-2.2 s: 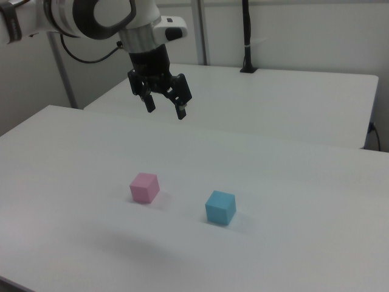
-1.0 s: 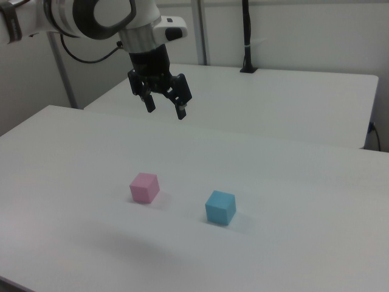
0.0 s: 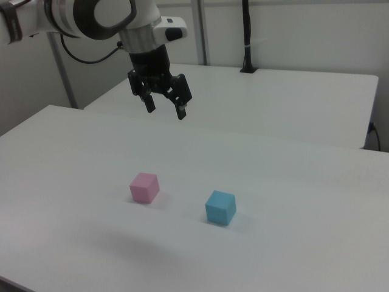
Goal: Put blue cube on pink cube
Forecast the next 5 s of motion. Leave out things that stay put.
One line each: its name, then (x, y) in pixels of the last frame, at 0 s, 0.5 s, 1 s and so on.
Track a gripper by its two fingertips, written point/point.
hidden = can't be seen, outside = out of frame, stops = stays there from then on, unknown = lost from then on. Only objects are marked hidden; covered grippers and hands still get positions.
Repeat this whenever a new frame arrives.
gripper: (182, 117)/(154, 112) (179, 115)/(150, 109) (174, 118)/(146, 113) (166, 117)/(138, 112) (165, 120)/(136, 115) (179, 131)/(148, 126) (209, 162)/(179, 156) (226, 182)/(197, 175) (233, 193)/(204, 185) (235, 201)/(207, 194) (234, 210)/(209, 204)

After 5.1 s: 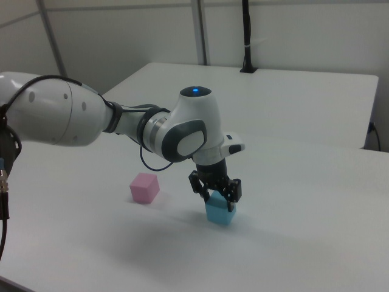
blue cube: (221, 208) (212, 192) (201, 177) (178, 163) (155, 148) (136, 138) (136, 151) (137, 165) (138, 170) stops
gripper: (233, 210)/(210, 205) (230, 206)/(212, 201) (209, 174)/(190, 170) (166, 143)/(147, 139) (150, 136)/(131, 133) (145, 139)/(127, 135) (145, 154)/(129, 150) (145, 167)/(129, 163) (146, 170)/(131, 166) (150, 169)/(129, 165) (156, 158)/(134, 151)

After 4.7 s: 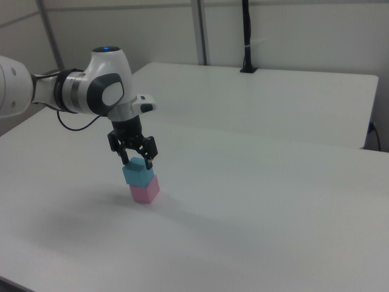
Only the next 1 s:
gripper: (151, 168)/(129, 164) (153, 143)/(131, 135) (143, 119)/(122, 111)

